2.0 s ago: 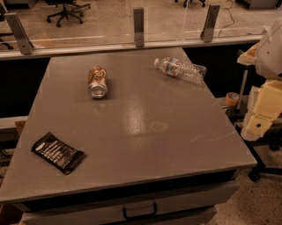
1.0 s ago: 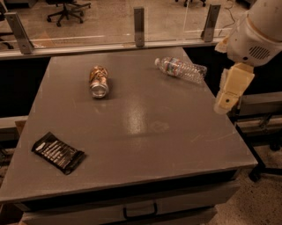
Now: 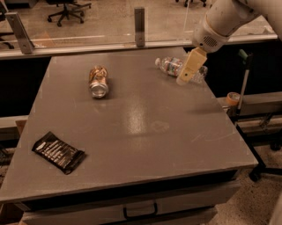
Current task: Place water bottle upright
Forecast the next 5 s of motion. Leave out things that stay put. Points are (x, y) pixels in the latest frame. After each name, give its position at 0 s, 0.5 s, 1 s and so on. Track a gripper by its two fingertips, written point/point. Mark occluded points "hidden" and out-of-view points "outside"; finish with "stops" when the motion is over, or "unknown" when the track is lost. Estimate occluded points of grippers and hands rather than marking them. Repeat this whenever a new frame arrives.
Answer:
clear plastic water bottle: (182, 70) (182, 70) (182, 70) (181, 69) (181, 66) (180, 63) (178, 58) (178, 53) (181, 50) (183, 49) (185, 51)
robot gripper with yellow fingers: (181, 82)/(192, 39) (167, 79)/(181, 44) (160, 80)/(174, 50) (159, 80)/(171, 54) (161, 74)/(170, 55) (164, 69)/(169, 56) (164, 64)/(169, 52) (164, 58)/(169, 44) (168, 53)/(174, 37) (172, 51)/(178, 35) (177, 50)/(182, 36)

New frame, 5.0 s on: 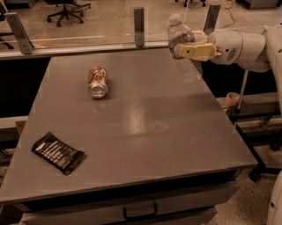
clear plastic water bottle: (185, 51) (185, 51) (186, 54) (189, 60) (192, 68) (196, 76) (199, 82) stops
robot gripper with yellow fingers: (177, 50)/(182, 36) (177, 50)/(183, 36) (179, 52)/(185, 39) (183, 57)/(188, 44) (187, 66)/(191, 52) (191, 74)/(195, 60) (194, 81)/(198, 66) (197, 82)/(201, 68) (197, 83)/(201, 68) (204, 98)/(196, 67) (213, 107)/(203, 67)

